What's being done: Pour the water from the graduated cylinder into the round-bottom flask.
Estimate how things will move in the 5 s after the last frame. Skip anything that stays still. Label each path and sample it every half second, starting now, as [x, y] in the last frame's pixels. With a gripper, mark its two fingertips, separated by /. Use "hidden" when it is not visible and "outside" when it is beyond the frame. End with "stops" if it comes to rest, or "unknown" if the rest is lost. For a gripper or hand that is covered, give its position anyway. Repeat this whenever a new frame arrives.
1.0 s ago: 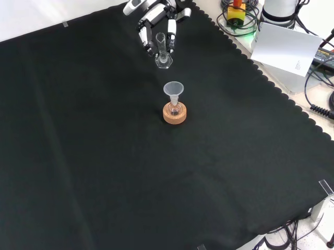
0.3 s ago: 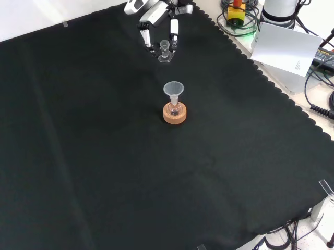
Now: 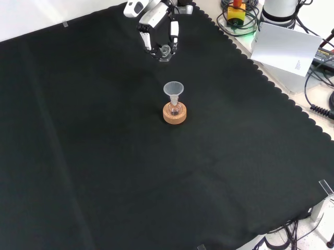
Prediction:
clear graduated cylinder: [165, 53] [168, 55] [170, 58] [172, 60] [172, 61] [171, 62] [170, 64] [171, 64] [171, 62] stops
robot gripper: [159, 56]/[171, 54] [161, 59]/[173, 55] [164, 60]/[175, 56] [166, 61]/[176, 57] [166, 62]/[177, 58] [165, 63]/[176, 60] [164, 63]/[175, 61] [165, 62]/[176, 60] [165, 61]/[176, 58] stops

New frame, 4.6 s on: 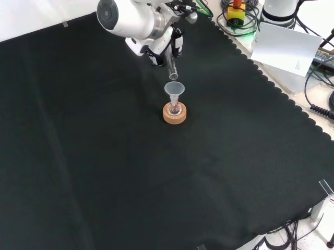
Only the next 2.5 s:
clear graduated cylinder: [170, 60] [171, 61] [172, 62] [173, 64] [174, 63] [175, 63]

